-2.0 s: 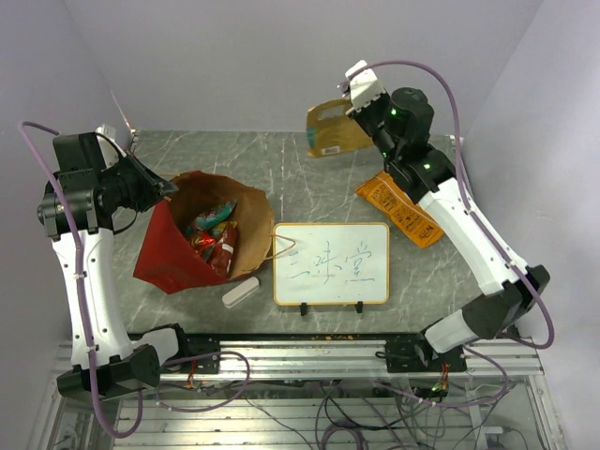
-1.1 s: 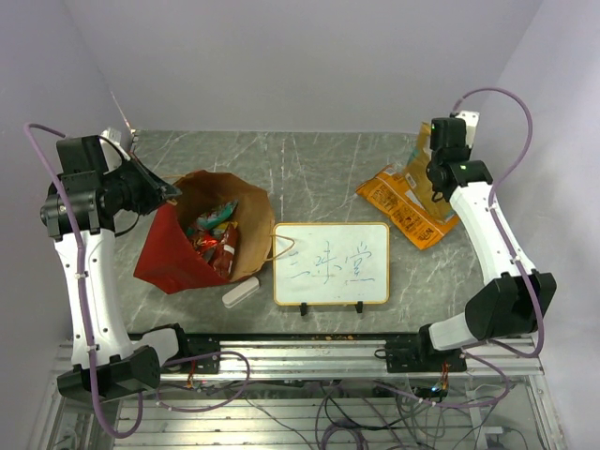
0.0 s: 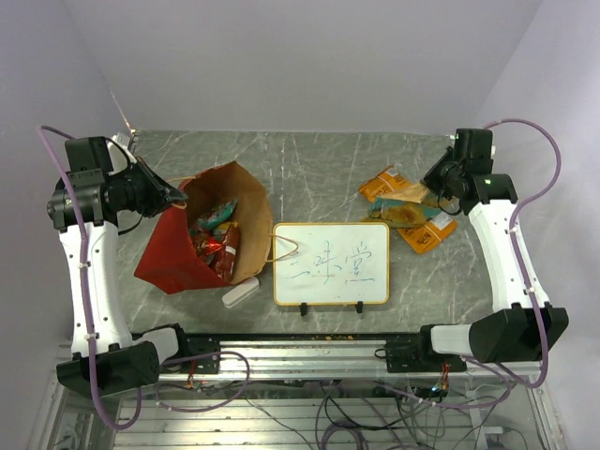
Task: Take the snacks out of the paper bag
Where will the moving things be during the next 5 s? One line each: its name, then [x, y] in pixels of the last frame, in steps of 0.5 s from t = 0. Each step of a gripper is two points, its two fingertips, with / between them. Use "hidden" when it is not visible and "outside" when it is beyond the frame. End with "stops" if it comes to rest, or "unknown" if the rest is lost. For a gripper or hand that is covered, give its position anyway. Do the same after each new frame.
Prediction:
tan and teal chip bag: [410, 205] [456, 201] [434, 204] [411, 207] [404, 207] [401, 205] [400, 203] stops
robot's right gripper: [424, 180]/[425, 181] [450, 180]/[451, 181] [410, 177]/[411, 177] [381, 185]/[382, 186] [385, 194]/[390, 195] [372, 163]/[393, 169] [274, 191]/[288, 176] [226, 234]/[229, 206] [220, 243]/[215, 219] [222, 249]/[214, 224] [216, 239]/[212, 215]

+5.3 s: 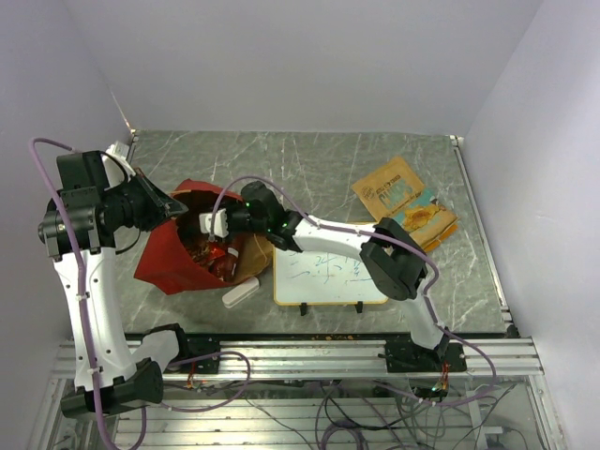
teal candy bag: hidden hidden [198, 206] [237, 173] [331, 165] [406, 172] [409, 188] [398, 193] stops
small red snack bag: [204, 251] [205, 250] [204, 249] [201, 249] [197, 239] [192, 229] stops
robot's left gripper: [186, 207]/[186, 207] [185, 206]/[185, 206] [178, 198]/[178, 198] [171, 197]/[171, 197] [173, 197]/[173, 197] [178, 198]/[178, 198] [184, 197]/[184, 197] [187, 190]/[187, 190] [187, 187]/[187, 187] [192, 200]/[192, 200] [190, 208]/[190, 208]
robot's right gripper: [211, 221]/[210, 211] [208, 216]/[208, 215] [213, 183]/[213, 181] [251, 160]/[251, 159] [364, 118]/[365, 117] [425, 148]/[426, 148] [437, 166]/[438, 166] [388, 183]/[389, 183] [378, 192]/[378, 191] [366, 188]/[377, 182] [315, 179]/[332, 161]

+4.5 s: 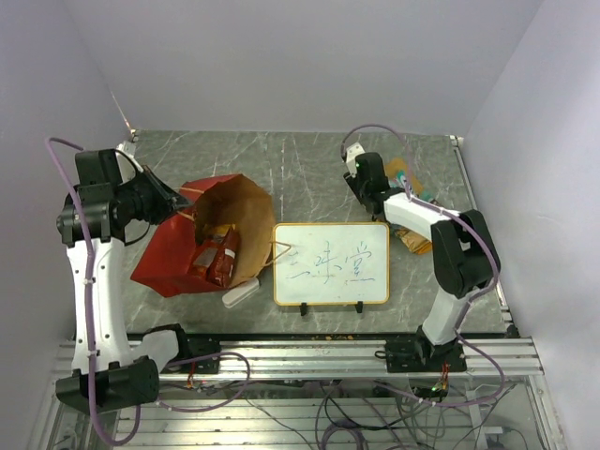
red Doritos bag: [222, 257] [223, 258] [224, 259] [221, 260] [219, 260] [218, 260] [215, 257] [213, 252] [214, 242] [222, 221] [254, 188]
orange snack packet: [207, 257] [208, 258] [208, 258] [208, 259] [208, 260] [208, 260] [208, 260] [210, 261] [212, 261] [216, 260] [220, 259]
robot's left gripper: [192, 202]/[192, 202] [190, 208]/[190, 208] [191, 211]/[191, 211] [195, 215]/[195, 215] [197, 215]/[197, 215] [197, 215]/[197, 215] [195, 216]/[195, 216] [193, 219]/[193, 219] [189, 220]/[189, 220] [185, 216]/[185, 216] [185, 216]/[185, 216]
robot's right gripper: [366, 188]/[377, 182] [309, 182]/[324, 163] [241, 254]/[230, 225] [238, 271]/[220, 250] [233, 266]/[224, 257] [235, 270]/[223, 258] [228, 263]/[227, 262] [225, 256]/[224, 256] [219, 234]/[218, 233] [221, 213]/[221, 212] [246, 160]/[246, 158]

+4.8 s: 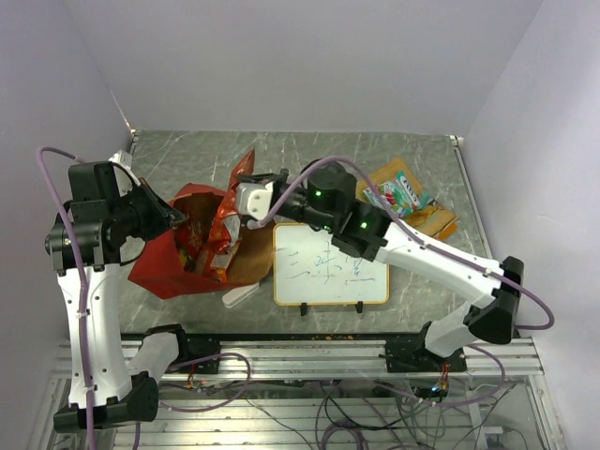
red Doritos bag: [231, 202] [304, 159] [363, 144] [393, 160] [428, 180] [443, 185] [427, 196] [418, 207] [416, 213] stops
robot's left gripper: [185, 216]/[185, 216] [185, 215]/[185, 215] [188, 212]/[188, 212] [190, 207]/[190, 207] stops
robot's right gripper: [234, 177]/[235, 176] [319, 113]/[320, 112] [383, 110]/[384, 110] [419, 131]/[420, 131] [453, 153]/[454, 152] [453, 173]/[454, 173] [421, 199]/[422, 199] [399, 224]/[400, 224] [393, 235]/[395, 235] [395, 210]/[411, 207] [341, 185]/[358, 174]

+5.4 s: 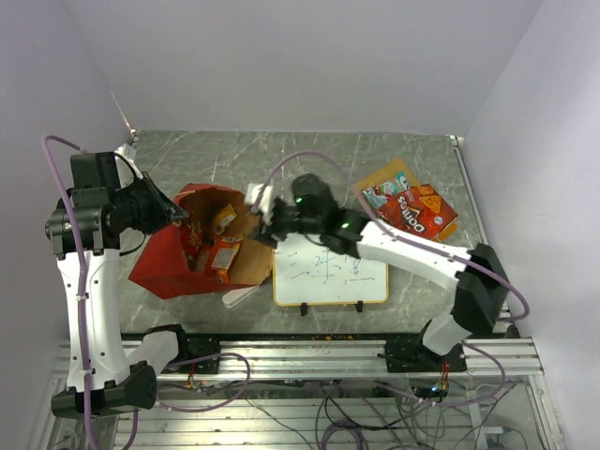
red paper bag: [202, 241] [196, 246] [191, 258] [191, 262] stops
small red snack bag: [190, 235] [182, 238] [181, 245] [182, 250] [182, 252] [182, 253] [182, 253] [184, 253] [195, 252] [205, 255] [215, 269]
orange snack packet: [222, 259] [209, 263] [199, 281] [199, 286] [201, 285] [203, 285] [204, 284] [205, 283] [203, 285] [203, 286] [202, 290]
yellow candy packet: [223, 218] [218, 224] [217, 235] hidden hidden hidden hidden hidden hidden hidden [220, 246]
robot's left gripper: [186, 213]/[186, 213] [171, 211]/[171, 211] [182, 223]/[182, 223] [182, 224]/[182, 224] [185, 219]/[185, 219] [185, 219]/[185, 219] [184, 220]/[184, 220] [180, 216]/[180, 216] [184, 210]/[184, 210] [188, 208]/[188, 208] [195, 212]/[195, 212]
robot's right gripper: [247, 235]/[251, 213] [207, 294]/[203, 273] [194, 304]/[192, 282] [212, 259]/[207, 233] [188, 264]/[180, 240] [179, 253]/[175, 227] [177, 232]/[177, 226] [183, 229]/[183, 228] [199, 248]/[199, 247] [208, 245]/[208, 244] [215, 278]/[215, 276]

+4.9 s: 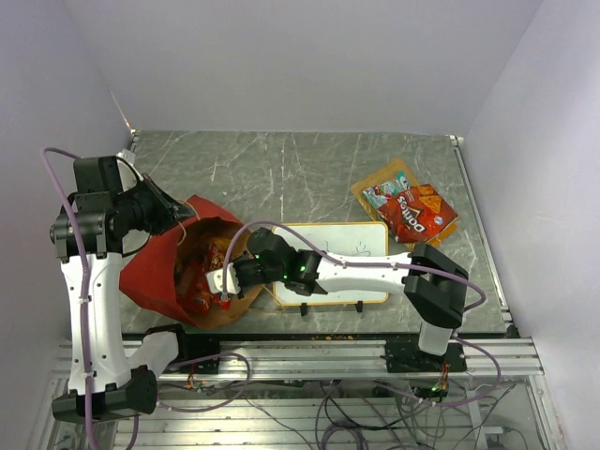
small red snack bag: [215, 269] [215, 272] [214, 272] [214, 272] [214, 272] [208, 265] [217, 259] [241, 231] [323, 187] [371, 189] [384, 192]
robot's right gripper: [215, 276]/[215, 275] [216, 289]/[213, 281] [209, 288]/[204, 273] [206, 299]/[196, 281] [199, 284]/[198, 283] [197, 267]/[197, 266] [207, 256]/[207, 255] [225, 220]/[226, 218] [309, 164]/[310, 163] [376, 160]/[377, 160] [396, 159]/[397, 159]

